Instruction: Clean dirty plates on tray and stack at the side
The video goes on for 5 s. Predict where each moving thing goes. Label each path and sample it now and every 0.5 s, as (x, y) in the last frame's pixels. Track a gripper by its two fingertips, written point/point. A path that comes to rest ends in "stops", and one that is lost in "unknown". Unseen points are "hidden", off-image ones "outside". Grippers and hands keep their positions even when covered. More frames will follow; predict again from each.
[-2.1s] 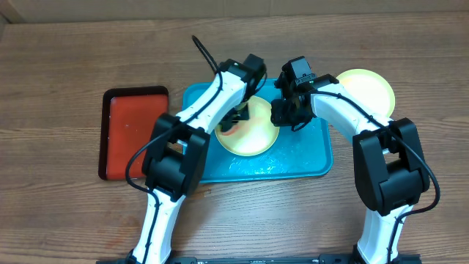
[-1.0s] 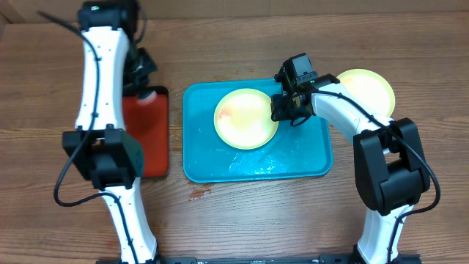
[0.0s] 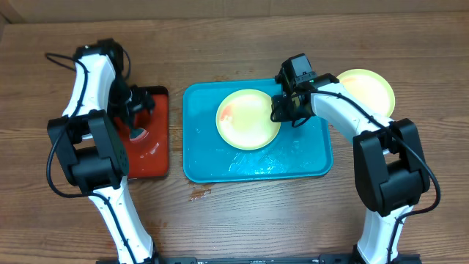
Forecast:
yellow plate: (248, 120) (245, 100) (247, 88) (276, 87) (329, 79) (352, 92) (362, 97) stops
left gripper: (129, 126)/(151, 105) (109, 80)/(143, 69) (108, 78)/(141, 64) stops
right gripper: (273, 107)/(276, 115) (253, 85)/(261, 94) (240, 75)/(254, 82) (277, 75)/(286, 82) (358, 72)/(357, 80) (386, 89)/(388, 96) (384, 107)/(388, 120) (360, 126)/(368, 149) (349, 143)/(358, 170) (347, 152)/(366, 168) (345, 156)/(381, 156)

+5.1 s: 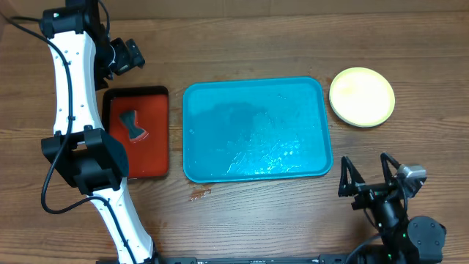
left gripper: (108, 78)/(141, 64) (108, 78)/(141, 64) (108, 78)/(141, 64) (106, 79)/(140, 65) (104, 81)/(138, 67) (92, 114)/(129, 92) (101, 144)/(146, 132) (109, 162)/(157, 155) (113, 159)/(159, 154) (117, 156)/(160, 153) (117, 156)/(160, 153)
right gripper: (344, 157)/(384, 153) (343, 152)/(382, 150) (341, 147)/(380, 146) stops

